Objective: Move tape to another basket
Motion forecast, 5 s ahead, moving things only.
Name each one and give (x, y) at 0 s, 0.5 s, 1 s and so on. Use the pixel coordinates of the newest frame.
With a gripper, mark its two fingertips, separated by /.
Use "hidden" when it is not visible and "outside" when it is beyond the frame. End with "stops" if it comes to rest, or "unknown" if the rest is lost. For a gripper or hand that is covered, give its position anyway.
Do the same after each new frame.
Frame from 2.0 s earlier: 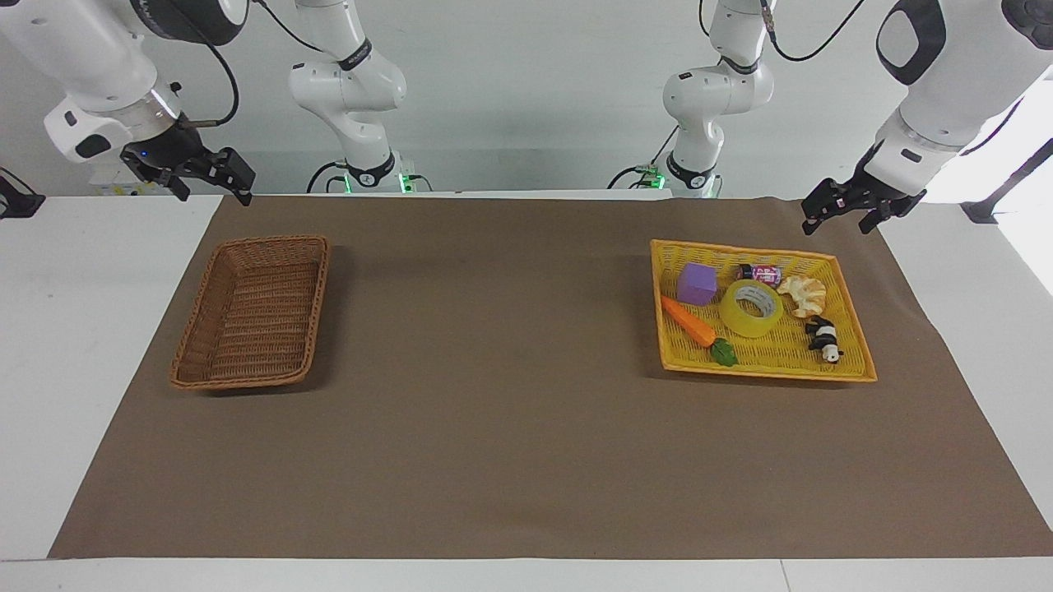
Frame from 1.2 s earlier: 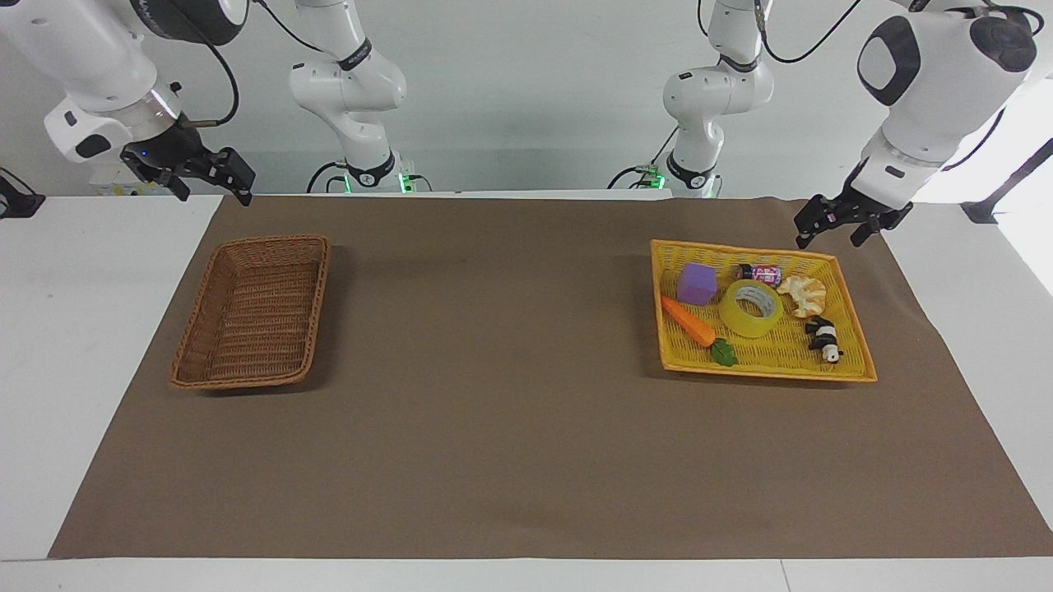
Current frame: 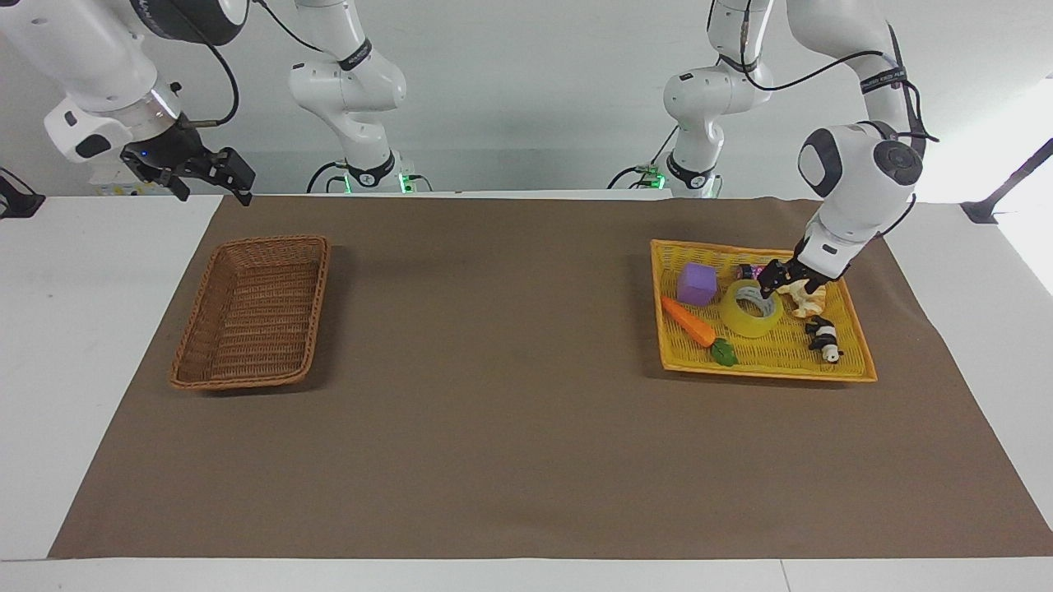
yellow tape roll: (750, 307) (750, 307) (750, 307) (750, 307) (752, 307) (768, 304) (666, 302) (606, 289) (595, 289) stops
robot's left gripper: (765, 296)/(806, 292) (762, 298)/(802, 294) (754, 306)/(794, 301) (749, 308)/(785, 305) (752, 315)/(772, 314) (784, 309)/(794, 308) (682, 315)/(691, 314) (608, 298)/(618, 298) (605, 298)/(614, 298) stops
robot's right gripper: (187, 196)/(245, 201) (187, 196)/(245, 201) (187, 196)/(245, 201) (187, 196)/(245, 201) (187, 196)/(245, 201) (187, 196)/(245, 201) (187, 196)/(245, 201) (187, 196)/(245, 201) (193, 197)/(251, 197) (269, 216)/(316, 196) (367, 246)/(399, 218)

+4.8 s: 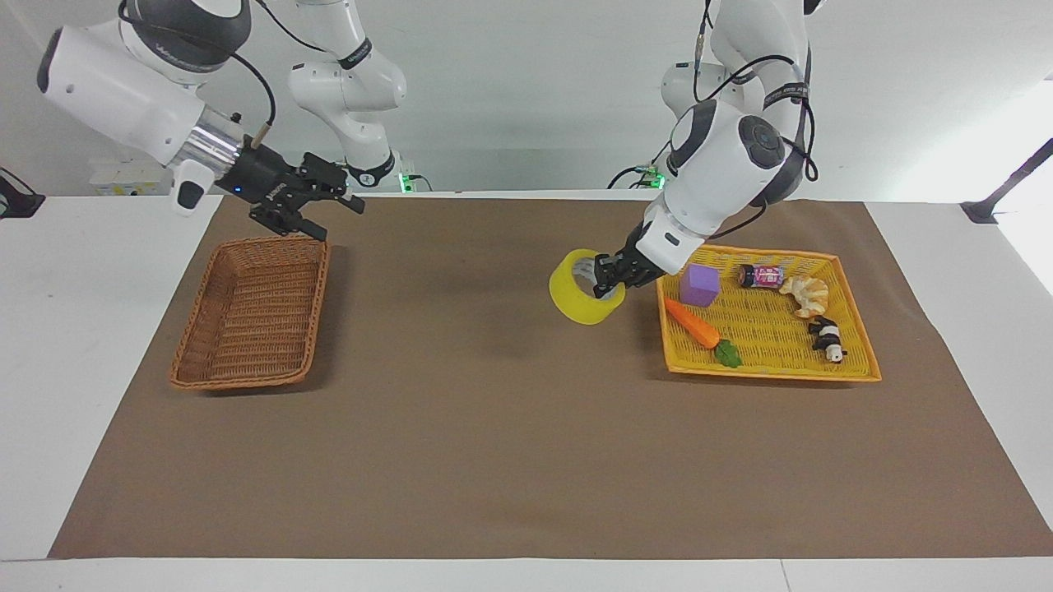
yellow tape roll: (587, 286) (587, 286) (587, 286) (587, 286) (587, 286) (587, 286) (590, 288) (576, 290) (484, 297) (378, 294) (287, 285)
robot's left gripper: (598, 295)/(608, 295) (598, 295)/(608, 295) (598, 295)/(608, 295) (598, 295)/(608, 295) (599, 296)/(608, 295) (599, 296)/(608, 295) (601, 297)/(610, 296) (596, 295)/(615, 295) (639, 270)/(681, 269) (784, 275)/(832, 269) (826, 269)/(875, 264)
robot's right gripper: (328, 236)/(363, 210) (427, 265)/(456, 237) (513, 292)/(542, 270) (538, 287)/(567, 264) (551, 283)/(582, 259) (554, 284)/(582, 262) (559, 285)/(577, 272) (560, 285)/(578, 272) (523, 289)/(541, 275) (336, 294)/(345, 281) (252, 279)/(258, 266)

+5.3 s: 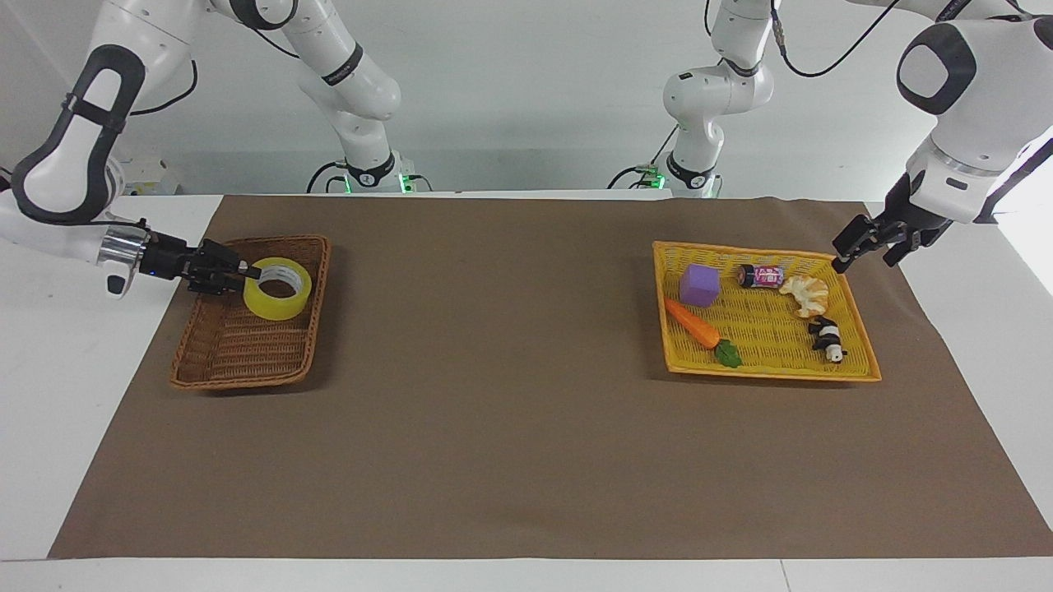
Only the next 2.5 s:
yellow tape roll: (276, 288) (277, 296) (271, 300) (266, 305) stops
robot's left gripper: (839, 268)/(887, 262) (828, 267)/(879, 262) (822, 264)/(874, 259) (817, 261)/(870, 256) (815, 260)/(869, 257) (805, 259)/(859, 258)
robot's right gripper: (253, 288)/(260, 275) (252, 294)/(260, 281) (249, 299)/(260, 284) (221, 303)/(243, 278) (202, 278)/(244, 253) (197, 224)/(252, 217)

